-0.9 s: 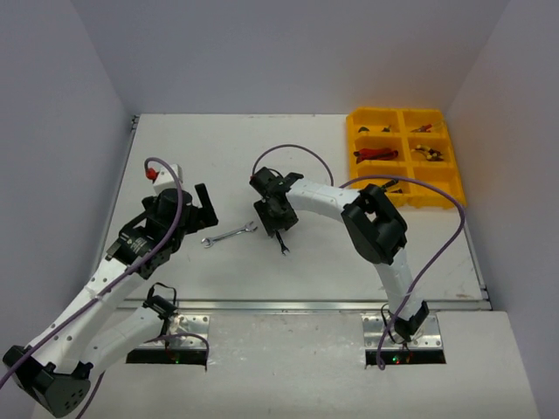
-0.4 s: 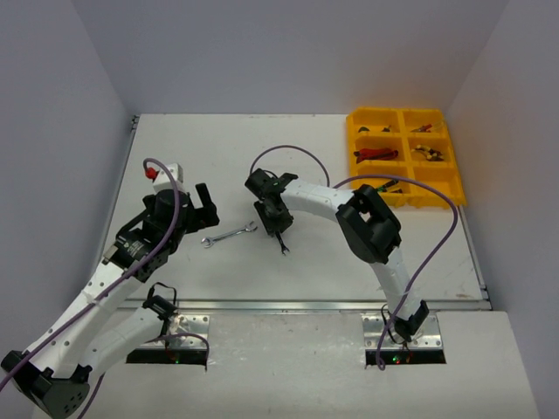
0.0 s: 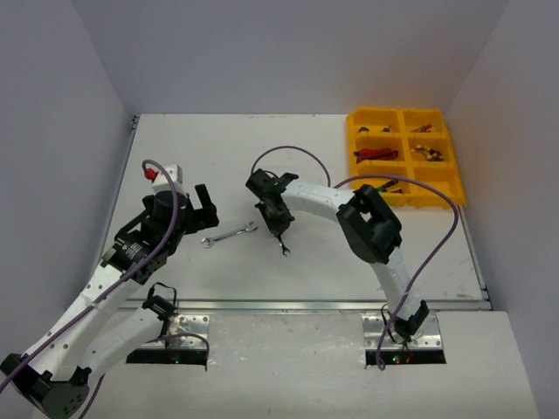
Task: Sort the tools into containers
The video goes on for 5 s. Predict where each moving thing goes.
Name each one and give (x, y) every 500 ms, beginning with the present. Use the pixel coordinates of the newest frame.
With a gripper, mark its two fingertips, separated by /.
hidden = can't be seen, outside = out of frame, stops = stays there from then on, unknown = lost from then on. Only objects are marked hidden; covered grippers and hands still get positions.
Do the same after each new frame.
small silver wrench: (280, 240) (307, 225) (416, 175) (428, 176) (434, 185) (435, 189) hidden hidden hidden hidden hidden
robot's left gripper: (179, 213)/(213, 208) (180, 213)/(213, 208) (179, 212)/(212, 208) (176, 211)/(209, 206) (176, 211)/(209, 207) (185, 216)/(218, 212) (205, 237)/(231, 221) (226, 249)/(235, 227) (229, 246)/(233, 230) (225, 242)/(226, 239) (225, 238)/(226, 237)
robot's right gripper: (278, 234)/(278, 234) (314, 214)/(314, 214) (424, 170)/(424, 170) (439, 172)/(439, 172) (430, 165)/(444, 176) (410, 150)/(434, 168) (365, 182)/(396, 189) (353, 193)/(380, 199) (349, 192)/(376, 196) (350, 191)/(376, 195) (334, 196)/(354, 196)

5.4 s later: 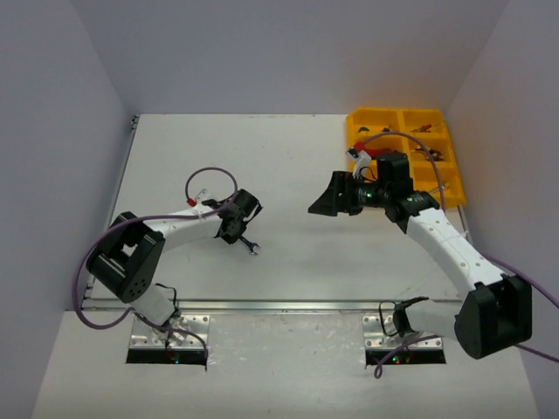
large silver wrench: (237, 234) (259, 229) (270, 224) (363, 190) (429, 171) (442, 175) (445, 185) hidden (444, 187) stops
robot's left gripper: (235, 234)/(235, 233) (253, 226)/(254, 226) (268, 224)/(269, 223) (220, 199)/(248, 182) (186, 220)/(220, 216) (186, 216)/(221, 213) (185, 216)/(220, 213) (165, 211)/(198, 201) (145, 209)/(178, 195) (141, 210)/(174, 195) (137, 210)/(170, 195)
robot's right gripper: (311, 209)/(326, 208) (280, 236)/(293, 234) (269, 240)/(269, 240) (331, 202)/(331, 202) (430, 165)/(430, 165) (431, 179)/(433, 181) (424, 161)/(443, 178) (393, 158)/(422, 172) (384, 205)/(418, 203) (378, 216)/(411, 213) (385, 221)/(419, 219)

